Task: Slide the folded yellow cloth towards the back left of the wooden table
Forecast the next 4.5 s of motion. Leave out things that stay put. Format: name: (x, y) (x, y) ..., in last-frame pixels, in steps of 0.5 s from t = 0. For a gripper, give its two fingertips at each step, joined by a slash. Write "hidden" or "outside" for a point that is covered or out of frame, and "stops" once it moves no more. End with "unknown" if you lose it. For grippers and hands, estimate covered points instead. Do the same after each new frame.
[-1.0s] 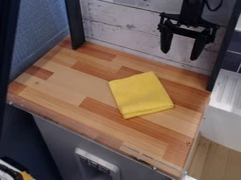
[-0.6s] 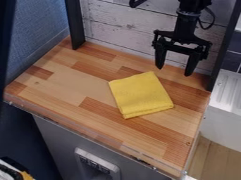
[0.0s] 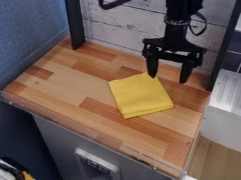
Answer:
folded yellow cloth: (140, 95) (140, 95) (140, 95) (140, 95) (140, 95) (137, 93) (128, 88) (119, 85) (117, 83) (117, 83)
black robot gripper: (153, 78)/(182, 83) (143, 82)/(169, 86) (147, 85)/(161, 88) (144, 89)/(149, 90) (142, 93)/(146, 94) (137, 93)/(142, 94) (128, 88)/(132, 88) (119, 83)/(123, 84) (116, 82)/(120, 82) (101, 68)/(116, 72)

